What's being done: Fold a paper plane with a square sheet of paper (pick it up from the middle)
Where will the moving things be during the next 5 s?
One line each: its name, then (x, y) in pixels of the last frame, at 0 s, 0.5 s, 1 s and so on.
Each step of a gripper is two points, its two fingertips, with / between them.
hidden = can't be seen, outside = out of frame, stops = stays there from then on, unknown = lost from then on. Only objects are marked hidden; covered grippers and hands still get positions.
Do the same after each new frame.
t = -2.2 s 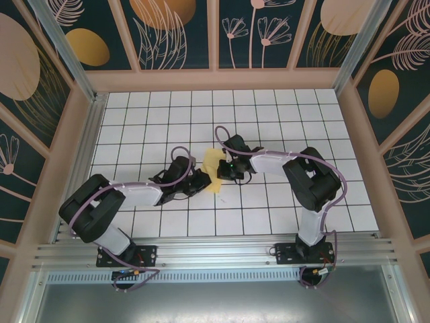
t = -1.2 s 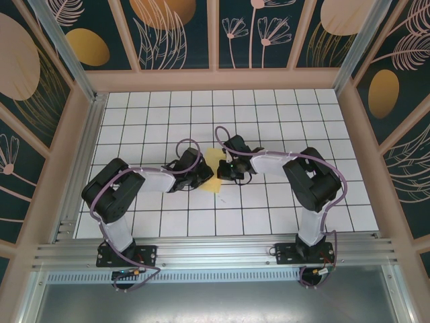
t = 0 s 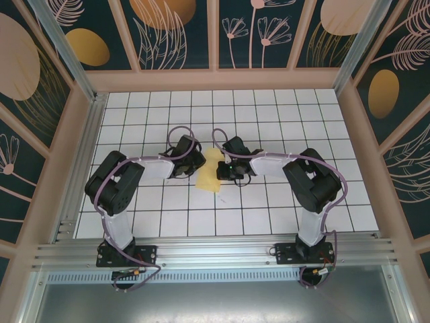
robot's left gripper: (200, 162)/(202, 161) (202, 158)/(205, 157) (207, 169)/(208, 168) (206, 169)/(207, 169) (207, 169)/(207, 169) (207, 169)/(207, 169) (207, 169)/(207, 169) (207, 169)/(207, 169) (208, 175)/(209, 174) (214, 176)/(214, 176) (212, 179)/(212, 179)
robot's right gripper: (220, 177)/(220, 177) (220, 177)/(220, 177) (220, 176)/(220, 176) (219, 175)/(219, 175) (211, 178)/(211, 178) (212, 181)/(212, 181) (223, 194)/(223, 194) (216, 185)/(216, 185) stops

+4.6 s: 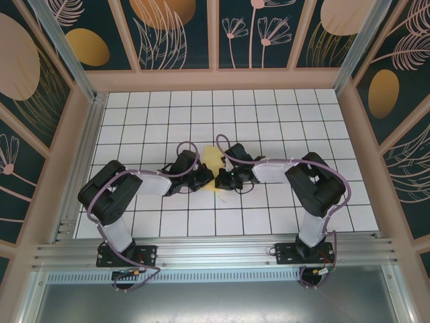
robot's left gripper: (213, 177)/(213, 177) (212, 178)/(212, 178) (209, 174)/(209, 174) (202, 163)/(203, 163) (187, 151)/(189, 150) (175, 166)/(184, 159) (176, 174)/(188, 166) (179, 174)/(190, 166) (189, 179)/(199, 170) (198, 177)/(207, 169) (205, 172)/(213, 165)
robot's right gripper: (217, 187)/(217, 187) (217, 187)/(217, 187) (216, 186)/(216, 186) (216, 186)/(216, 186) (218, 185)/(218, 185) (215, 164)/(228, 164) (221, 168)/(230, 169) (223, 170)/(224, 170) (223, 170)/(223, 170) (222, 165)/(222, 165) (225, 168)/(225, 168)

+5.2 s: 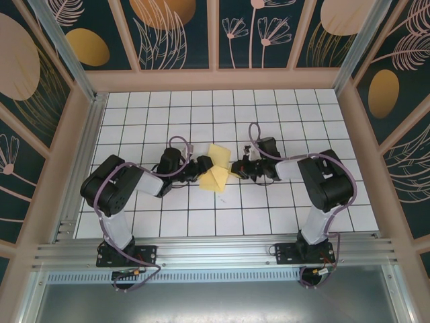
yellow sheet of paper: (216, 168) (220, 170) (220, 170) (202, 151) (190, 160) (193, 165) (207, 166) (209, 167) (210, 166) (217, 176) (224, 184)
robot's left gripper: (207, 171)/(214, 164) (212, 168)/(218, 164) (215, 169)/(215, 169) (198, 150)/(198, 150) (175, 150)/(176, 150) (207, 168)/(208, 168) (219, 170)/(229, 173) (205, 152)/(220, 150) (187, 162)/(199, 158) (187, 167)/(198, 162) (209, 172)/(214, 170)
robot's right gripper: (229, 171)/(229, 171) (231, 174)/(231, 174) (230, 172)/(233, 175) (242, 153)/(254, 161) (257, 154)/(273, 163) (262, 157)/(278, 167) (268, 157)/(283, 168) (249, 161)/(265, 170) (215, 183)/(226, 187) (218, 184)/(218, 184) (235, 200)/(235, 200)

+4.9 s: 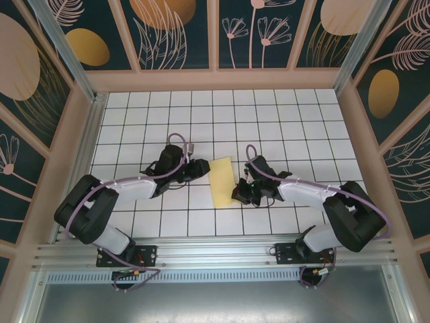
robot's left gripper: (205, 169)/(210, 167) (216, 171)/(219, 170) (213, 176)/(216, 175) stops
robot's right gripper: (233, 198)/(233, 198) (233, 198)/(234, 198) (232, 195)/(235, 197) (228, 191)/(228, 191) (219, 187)/(219, 187) stops

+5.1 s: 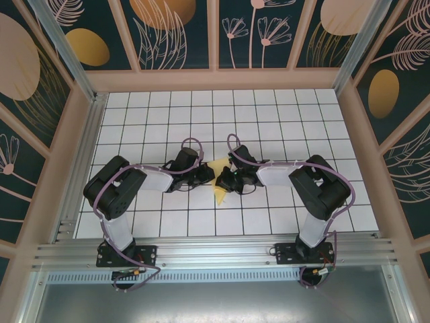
robot's right gripper: (217, 186)/(218, 187) (217, 187)/(218, 188) (213, 185)/(218, 188) (216, 186)/(217, 187) (216, 187)/(217, 187) (216, 187)/(216, 187) (216, 187)/(216, 187) (214, 193)/(215, 193) (216, 200)/(216, 200) (213, 202)/(213, 202) (214, 197)/(215, 197)

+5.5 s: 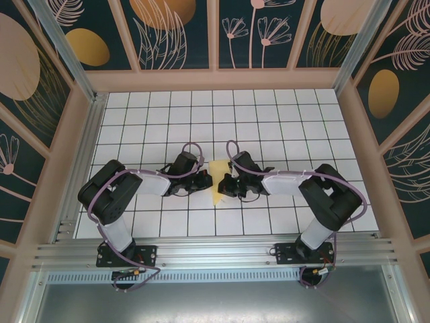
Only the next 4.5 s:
robot's left gripper: (212, 183)/(212, 183) (206, 174)/(208, 174) (209, 197)/(209, 197) (214, 200)/(214, 200) (214, 200)/(214, 200) (213, 200)/(213, 200) (213, 200)/(213, 200) (213, 200)/(213, 200) (207, 195)/(213, 194) (208, 182)/(212, 181)
robot's right gripper: (219, 191)/(219, 191) (219, 194)/(219, 194) (218, 193)/(218, 193) (217, 193)/(217, 193) (219, 191)/(219, 191) (230, 177)/(230, 177) (221, 188)/(221, 188) (232, 181)/(232, 181) (243, 162)/(250, 166) (235, 177)/(247, 183)

